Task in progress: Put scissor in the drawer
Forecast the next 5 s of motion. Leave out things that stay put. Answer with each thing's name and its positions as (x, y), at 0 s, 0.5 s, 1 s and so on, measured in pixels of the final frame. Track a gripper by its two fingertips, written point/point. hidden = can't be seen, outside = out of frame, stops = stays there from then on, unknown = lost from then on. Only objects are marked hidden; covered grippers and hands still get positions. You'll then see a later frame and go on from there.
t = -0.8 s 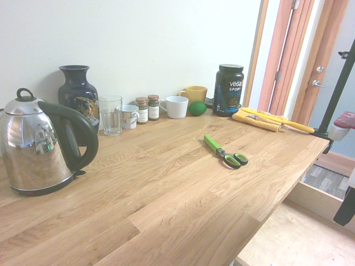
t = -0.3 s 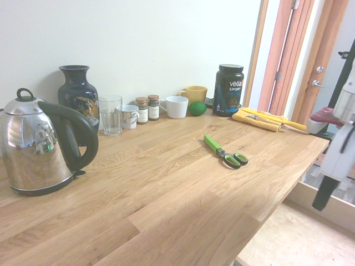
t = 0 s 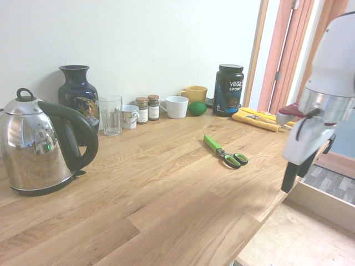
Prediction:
green and black scissors: (225, 153) (225, 153) (225, 153) (225, 153) (225, 153) (225, 153) (224, 155) (224, 155) (231, 144) (270, 147) (315, 154)
white robot gripper with black fingers: (285, 191)/(300, 176) (243, 166)/(261, 155) (221, 159)/(240, 150) (212, 159)/(231, 150) (211, 160)/(230, 152) (211, 161)/(227, 153) (215, 159)/(224, 155) (217, 159)/(223, 155) (222, 147)/(229, 143) (267, 151)/(272, 147) (321, 159)/(324, 155)

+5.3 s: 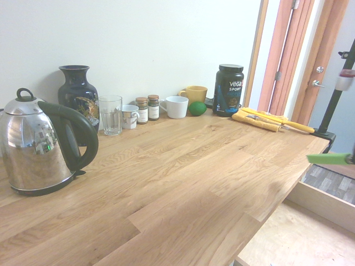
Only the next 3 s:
green and black scissors: (343, 159) (348, 194) (337, 237) (324, 254) (320, 257) stops
white robot gripper with black fingers: (354, 163)/(354, 160) outside (346, 247)/(350, 242) (330, 265)/(335, 261) (325, 265)/(331, 265) (322, 265)/(332, 265) (318, 265)/(334, 262)

